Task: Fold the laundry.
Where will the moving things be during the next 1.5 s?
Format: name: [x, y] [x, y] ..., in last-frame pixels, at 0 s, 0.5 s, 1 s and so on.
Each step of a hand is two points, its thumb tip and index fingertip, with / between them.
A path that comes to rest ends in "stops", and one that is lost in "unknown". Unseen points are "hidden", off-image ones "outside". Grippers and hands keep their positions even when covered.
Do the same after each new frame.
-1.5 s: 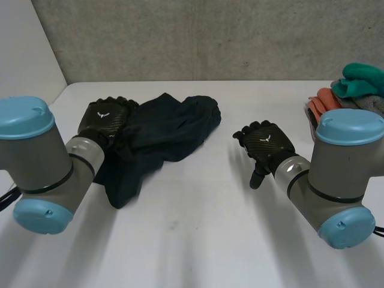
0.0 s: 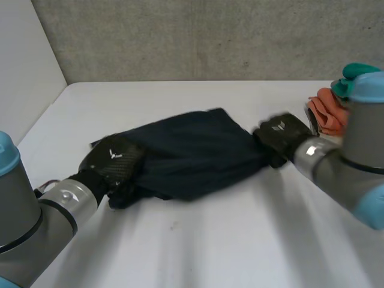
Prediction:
black shorts: [186, 156] [232, 130] [219, 73] [215, 146]
left robot hand: [129, 192]/[144, 165] [143, 223]/[157, 201] outside [144, 203]/[156, 180]
right robot hand: [271, 163]/[257, 143] [303, 246]/[288, 227] outside [276, 187]/[264, 169]

